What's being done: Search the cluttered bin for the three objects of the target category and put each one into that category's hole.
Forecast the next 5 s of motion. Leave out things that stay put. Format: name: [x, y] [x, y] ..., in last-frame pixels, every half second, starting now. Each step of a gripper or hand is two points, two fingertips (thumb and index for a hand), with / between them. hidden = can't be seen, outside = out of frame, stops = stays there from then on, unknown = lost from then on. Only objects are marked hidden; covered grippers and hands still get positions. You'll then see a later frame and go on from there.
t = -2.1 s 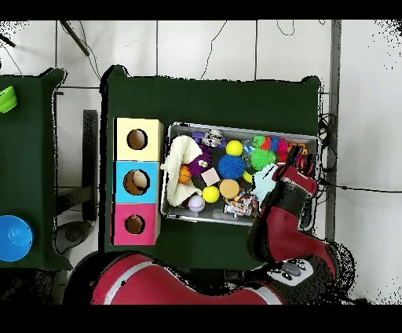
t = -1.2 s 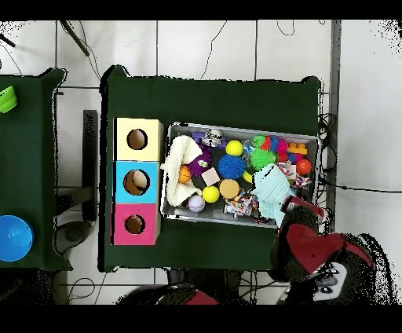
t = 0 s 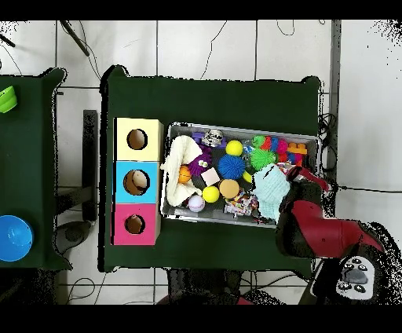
light blue cloth: [274, 194] [274, 194] [274, 194] [273, 195] [272, 196] [269, 201] [265, 207] [263, 210] [261, 210] [259, 209] [257, 204]
gripper: [315, 158]/[315, 158] [304, 153]/[304, 153] [288, 149]/[288, 149] [282, 149]/[282, 149] [279, 153]/[279, 153] [266, 181]/[266, 181] [246, 196]/[246, 196] [239, 199]/[239, 199] [245, 200]/[245, 200] [272, 198]/[272, 198] [304, 193]/[304, 193]

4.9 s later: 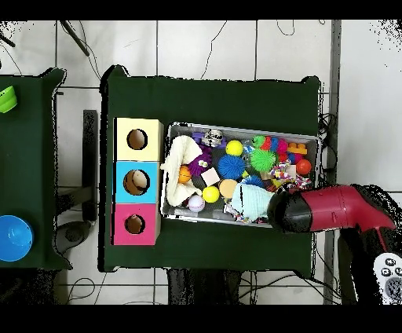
light blue cloth: [258, 204] [257, 204] [257, 204] [257, 204] [256, 204] [255, 204] [254, 204] [253, 204] [251, 204] [249, 204] [247, 204]
gripper: [301, 194]/[301, 194] [302, 177]/[302, 177] [275, 163]/[275, 163] [277, 172]/[277, 172] [279, 177]/[279, 177] [276, 182]/[278, 183] [270, 182]/[277, 191] [265, 181]/[270, 190] [263, 188]/[263, 188] [260, 187]/[260, 187] [253, 182]/[259, 191]

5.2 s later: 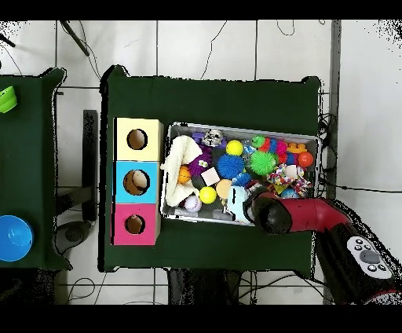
light blue cloth: [246, 204] [246, 204] [250, 203] [251, 202] [251, 201] [252, 199] [253, 199] [254, 199] [253, 199] [248, 199] [245, 199]
gripper: [252, 183]/[259, 192] [258, 193]/[266, 202] [272, 202]/[280, 211] [280, 203]/[289, 212] [276, 193]/[285, 201] [278, 183]/[287, 191] [278, 177]/[284, 186] [279, 173]/[283, 183] [268, 176]/[271, 186] [252, 179]/[255, 189] [246, 182]/[251, 191]

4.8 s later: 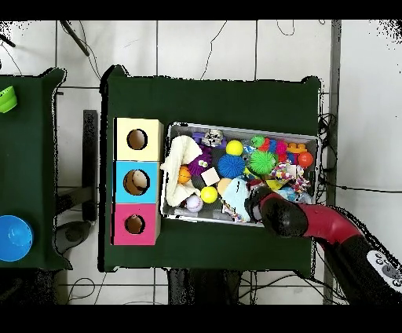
orange plush tiger toy: hidden hidden hidden hidden hidden hidden hidden hidden [300, 202] [297, 197] [292, 185]
light blue cloth: [244, 199] [245, 198] [248, 197] [252, 197] [258, 198] [261, 198] [262, 198] [264, 198] [266, 198] [269, 199] [270, 199]
green bowl: [5, 99] [5, 99] [5, 99] [5, 99] [5, 99] [5, 99] [5, 99] [5, 99] [5, 99] [7, 104] [2, 120]
human hand: outside outside outside outside outside outside outside outside [1, 87]/[7, 93] [13, 105]/[11, 117] [3, 117]/[3, 139]
gripper: [247, 181]/[251, 191] [247, 180]/[253, 189] [252, 181]/[260, 190] [264, 185]/[272, 193] [284, 192]/[292, 201] [290, 196]/[293, 199] [293, 195]/[293, 195] [296, 193]/[296, 193] [306, 199]/[306, 199] [310, 201]/[310, 201] [307, 187]/[307, 187]

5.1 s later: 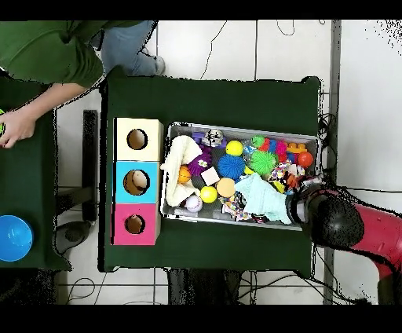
orange plush tiger toy: [291, 182] [272, 182] [247, 194] [219, 200] [189, 206] [148, 217] [134, 224] [136, 226] [137, 224] [136, 219] [138, 212]
green bowl: [1, 123] [1, 132] hidden [1, 131] hidden hidden hidden hidden hidden hidden hidden
human hand: [0, 119]/[1, 143] outside outside outside outside outside outside [1, 122]/[2, 131] [0, 110]/[0, 124] outside outside
gripper: [306, 184]/[306, 184] [282, 187]/[282, 187] [254, 198]/[254, 198] [227, 203]/[227, 203] [197, 209]/[197, 209] [159, 219]/[159, 219] [154, 227]/[154, 227] [158, 229]/[158, 229] [156, 225]/[156, 225] [155, 219]/[155, 219] [156, 214]/[156, 214]

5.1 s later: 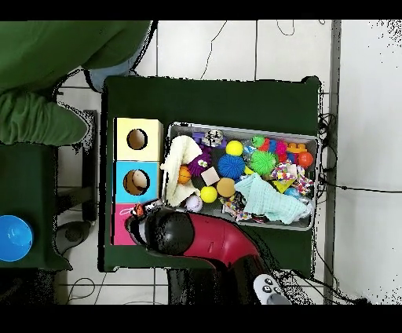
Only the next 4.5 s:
orange plush tiger toy: [138, 211] [134, 205] [129, 198] [125, 198] [123, 205] [120, 218] [127, 230] [134, 234] [138, 232] [137, 228]
gripper: [156, 214]/[156, 214] [152, 211]/[152, 211] [143, 199]/[143, 199] [142, 201]/[142, 201] [138, 210]/[138, 210] [136, 224]/[136, 224] [141, 236]/[141, 236] [150, 241]/[150, 241] [155, 234]/[155, 234] [154, 231]/[154, 231]

